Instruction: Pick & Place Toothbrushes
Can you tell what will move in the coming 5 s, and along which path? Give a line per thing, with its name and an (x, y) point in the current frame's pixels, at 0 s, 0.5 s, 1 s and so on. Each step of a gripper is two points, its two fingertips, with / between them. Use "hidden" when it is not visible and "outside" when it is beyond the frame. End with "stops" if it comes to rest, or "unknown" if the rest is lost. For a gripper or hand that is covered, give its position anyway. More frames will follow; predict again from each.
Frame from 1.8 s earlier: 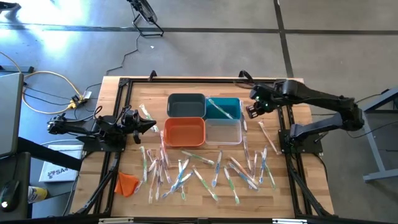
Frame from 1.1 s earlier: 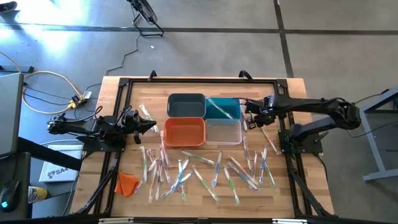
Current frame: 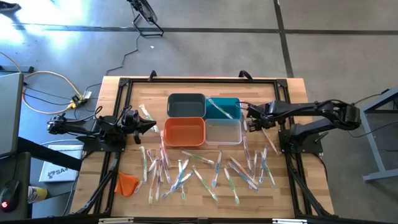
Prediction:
wrapped orange toothbrush: (269, 138) (269, 138) (269, 138) (267, 138) (264, 137) (260, 130) (246, 120) (226, 110) (211, 107) (208, 107) (207, 106)
robot's left gripper: (157, 123)/(157, 123) (157, 123)/(157, 123) (157, 123)/(157, 123) (157, 123)/(157, 123) (157, 123)/(157, 123) (156, 122)/(156, 122) (155, 119)/(155, 119) (157, 121)/(157, 121) (160, 117)/(160, 118) (164, 120)/(164, 120) (170, 115)/(170, 116)
robot's right gripper: (259, 127)/(265, 125) (259, 128)/(264, 126) (258, 129)/(264, 127) (259, 128)/(260, 128) (258, 127)/(258, 127) (255, 119)/(255, 119) (240, 101)/(240, 101) (223, 94)/(223, 94) (207, 93)/(207, 93) (204, 93)/(204, 93) (204, 93)/(204, 93)

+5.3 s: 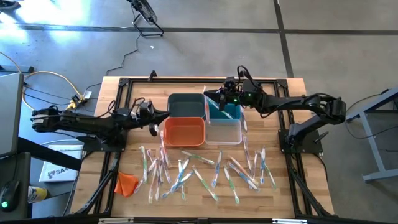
robot's left gripper: (172, 114)/(172, 114) (175, 113)/(175, 114) (182, 115)/(182, 115) (187, 114)/(187, 114) (191, 108)/(191, 108) (200, 106)/(201, 110) (202, 105)/(203, 109) (203, 105)/(204, 109) (209, 105)/(210, 109) (209, 107)/(210, 110) (210, 108)/(210, 109)

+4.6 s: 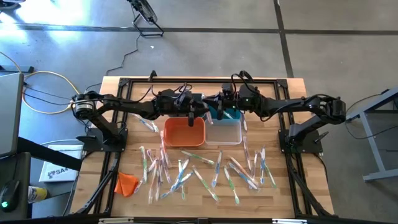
wrapped orange toothbrush: (207, 110) (207, 110) (207, 111) (207, 112) (205, 112) (193, 114) (178, 121) (180, 124) (182, 127) (184, 130) (187, 133)
robot's left gripper: (210, 107)/(210, 110) (210, 109)/(210, 109) (210, 109)/(210, 110) (209, 110)/(210, 111) (209, 110)/(210, 111) (193, 113)/(193, 113) (181, 121)/(181, 121) (186, 125)/(186, 126) (186, 128)/(186, 129) (187, 126)/(188, 131) (188, 124)/(190, 131)
robot's right gripper: (203, 99)/(203, 99) (203, 99)/(203, 99) (202, 101)/(203, 99) (205, 102)/(206, 95) (214, 103)/(214, 97) stops

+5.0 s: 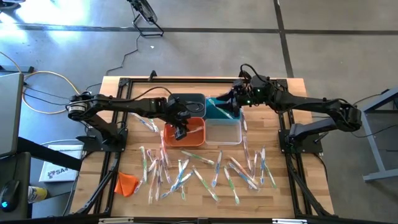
robot's left gripper: (188, 124)/(190, 131) (189, 115)/(189, 116) (189, 110)/(189, 110) (182, 105)/(182, 106) (169, 101)/(169, 101) stops
robot's right gripper: (215, 105)/(216, 99) (216, 104)/(217, 99) (217, 106)/(218, 101) (217, 107)/(219, 101) (221, 103)/(225, 98) (231, 102)/(237, 100) (239, 107)/(247, 107) (243, 117)/(252, 116) (244, 120)/(248, 119) (243, 122)/(246, 121) (243, 123)/(243, 123)

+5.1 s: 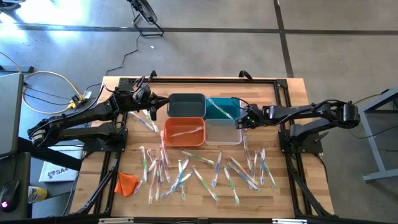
wrapped pale purple toothbrush: (243, 116) (245, 115) (247, 114) (248, 114) (248, 113) (248, 113) (248, 113) (249, 113) (249, 113) (251, 108) (249, 99)
robot's right gripper: (243, 124)/(243, 124) (244, 126)/(244, 126) (249, 122)/(249, 122) (246, 113)/(246, 113) (251, 115)/(252, 114) (250, 117)/(254, 115) (250, 120)/(254, 118) (251, 120)/(253, 119) (253, 120)/(254, 119) (254, 115)/(255, 114) (251, 103)/(253, 102)

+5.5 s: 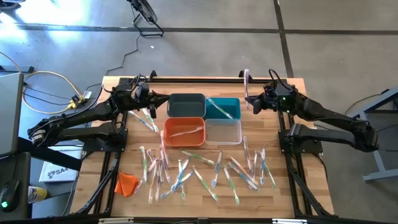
wrapped pale purple toothbrush: (247, 89) (244, 91) (237, 99) (228, 112) (224, 120) (222, 125) (221, 127) (221, 129) (221, 132) stops
robot's right gripper: (245, 98)/(246, 98) (242, 100)/(243, 99) (236, 106)/(237, 105) (229, 120)/(230, 119) (228, 128)/(228, 127) (227, 131)/(227, 130) (227, 133)/(227, 131) (226, 133)/(227, 128) (223, 122)/(224, 119) (235, 113)/(235, 112) (249, 105)/(249, 105)

